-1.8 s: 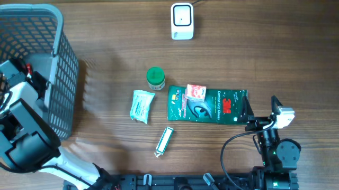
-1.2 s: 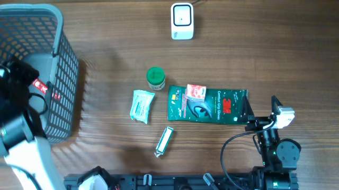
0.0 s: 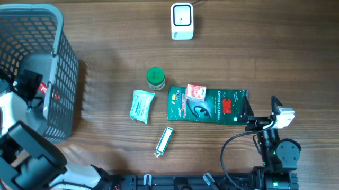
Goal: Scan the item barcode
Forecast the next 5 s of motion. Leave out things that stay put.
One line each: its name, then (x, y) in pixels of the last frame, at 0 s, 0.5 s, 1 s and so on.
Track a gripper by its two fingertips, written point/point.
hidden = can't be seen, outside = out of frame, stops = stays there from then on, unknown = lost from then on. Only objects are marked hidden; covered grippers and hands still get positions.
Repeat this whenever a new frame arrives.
red stick sachet: (45, 88) (45, 87) (43, 95) (80, 93) (122, 89) (143, 100) (145, 102) (145, 102) (145, 102) (139, 105) (139, 104)
light teal packet: (141, 106) (141, 106) (141, 106) (141, 106) (141, 106) (141, 107) (141, 108) (141, 108) (141, 108) (134, 111) (132, 111)
robot's left gripper: (29, 99)/(38, 77) (37, 102)/(51, 87) (42, 99)/(42, 99) (8, 60)/(8, 60) (125, 84)/(125, 84) (147, 105)/(161, 94) (145, 105)/(163, 91) (145, 105)/(163, 91) (145, 105)/(163, 91) (134, 104)/(155, 91) (91, 72)/(119, 63)

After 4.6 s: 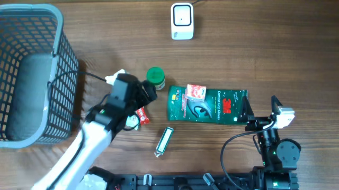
robot's left gripper: (132, 99)/(153, 87) (77, 63)/(108, 54) outside/(1, 45) outside outside outside outside/(45, 141) (73, 105)/(111, 112) (95, 103)/(125, 111) (94, 110)/(122, 114) (96, 116)/(124, 119)

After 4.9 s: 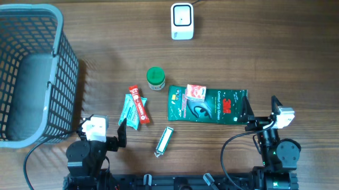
small red and white pack: (196, 93) (196, 93) (196, 93) (196, 93) (196, 93) (192, 91) (190, 91) (190, 91) (189, 90) (189, 89) (206, 92)
green 3M gloves package: (208, 105) (208, 105) (208, 105) (208, 105) (208, 105) (205, 103) (201, 104) stops
robot's right gripper: (245, 97)/(271, 96) (244, 96)/(266, 97) (239, 109)/(259, 109) (228, 92)/(239, 105) (197, 92)/(207, 102) (196, 92)/(205, 101) (195, 93)/(202, 101) (196, 90)/(204, 100) (192, 91)/(198, 99) (194, 92)/(195, 93) (213, 95)/(214, 95)

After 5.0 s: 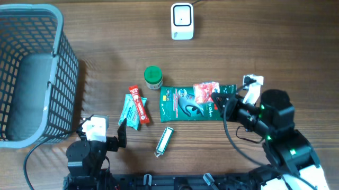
small red and white pack: (206, 92) (188, 146) (182, 109) (180, 72) (176, 35) (178, 17) (181, 15) (202, 23) hidden hidden hidden
robot's right gripper: (213, 95)/(214, 95) (196, 135)/(196, 133) (194, 131)/(194, 129) (189, 76)/(190, 76) (179, 48)/(179, 49) (178, 23)/(178, 24) (182, 22)/(182, 23) (203, 33)/(203, 34) (322, 56)/(322, 57) outside (321, 29)/(323, 56)

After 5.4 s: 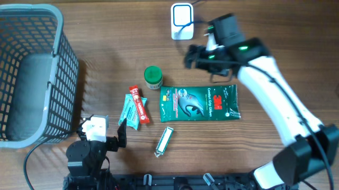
green-lidded jar: (153, 77) (153, 77) (153, 77) (153, 77) (154, 77) (157, 81) (162, 83) (175, 80) (187, 76) hidden hidden
green 3M gloves package: (199, 103) (199, 103) (199, 103) (199, 103) (199, 103) (202, 105) (206, 108) (210, 110) (213, 111) stops
robot's right gripper: (184, 60)/(209, 66) (159, 63)/(185, 63) (138, 70)/(163, 69) (140, 69)/(164, 69) (145, 76)/(162, 75) (145, 77)/(162, 76) (158, 84)/(175, 83) (180, 82)/(198, 80) (180, 87)/(198, 86) (175, 13)/(193, 11) (174, 8)/(191, 5)

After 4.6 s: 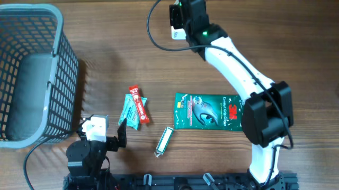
green-lidded jar: hidden hidden hidden (325, 64) (331, 78) hidden (331, 78) stops
robot's right gripper: (174, 4)/(193, 2) (176, 12)/(193, 9) (277, 12)/(296, 17) (322, 63)/(337, 73) outside (283, 24)/(313, 43) (222, 78)/(247, 88) (220, 95)/(244, 106) (207, 105)/(230, 117) (189, 112)/(213, 118) (185, 117)/(209, 124)

